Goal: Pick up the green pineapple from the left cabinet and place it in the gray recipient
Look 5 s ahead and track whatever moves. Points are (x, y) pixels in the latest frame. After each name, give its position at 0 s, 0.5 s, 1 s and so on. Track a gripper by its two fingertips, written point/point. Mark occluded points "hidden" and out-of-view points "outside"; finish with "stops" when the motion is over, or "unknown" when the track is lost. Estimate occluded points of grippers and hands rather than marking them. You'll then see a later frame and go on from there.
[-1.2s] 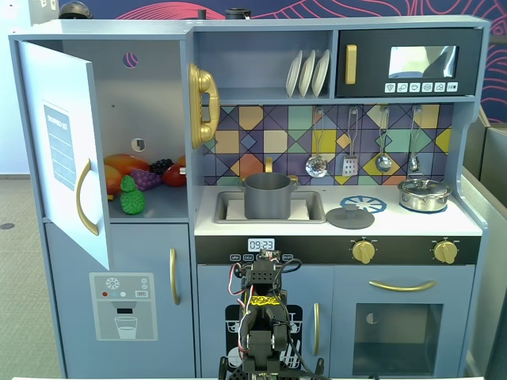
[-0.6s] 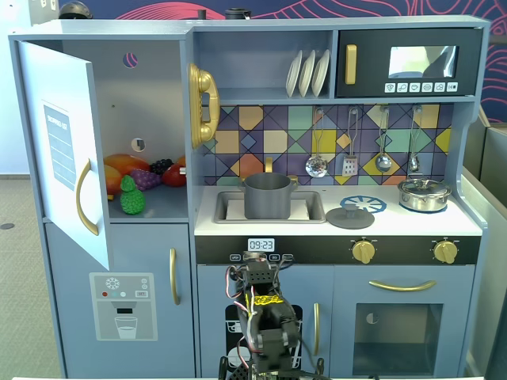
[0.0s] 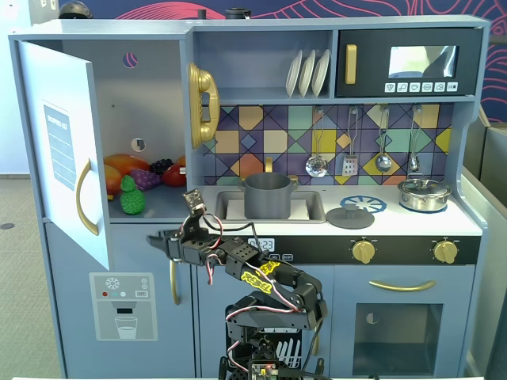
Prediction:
green toy pineapple: (132, 196) (132, 196) (132, 196) (132, 196) (132, 196) (132, 196) (131, 196) (134, 189) (163, 175) (199, 165) hidden
black robot gripper: (147, 240)/(150, 237) (136, 211)/(172, 202) (125, 215)/(165, 197) (120, 213)/(159, 196) (115, 213)/(153, 197) (111, 211)/(149, 197) (110, 205)/(142, 195) (120, 197)/(140, 190) (150, 185)/(169, 178) (210, 172)/(230, 168) (250, 171)/(270, 171)

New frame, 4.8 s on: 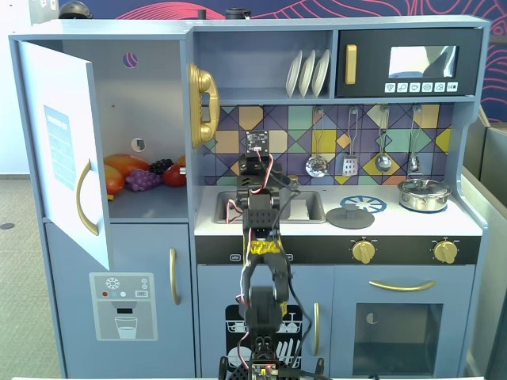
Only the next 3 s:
black robot gripper: (247, 169)/(266, 168) (255, 176)/(275, 176) (260, 177)/(294, 176) (257, 182)/(288, 184) (258, 215)/(270, 215) (261, 255)/(265, 255) (261, 268)/(265, 268)

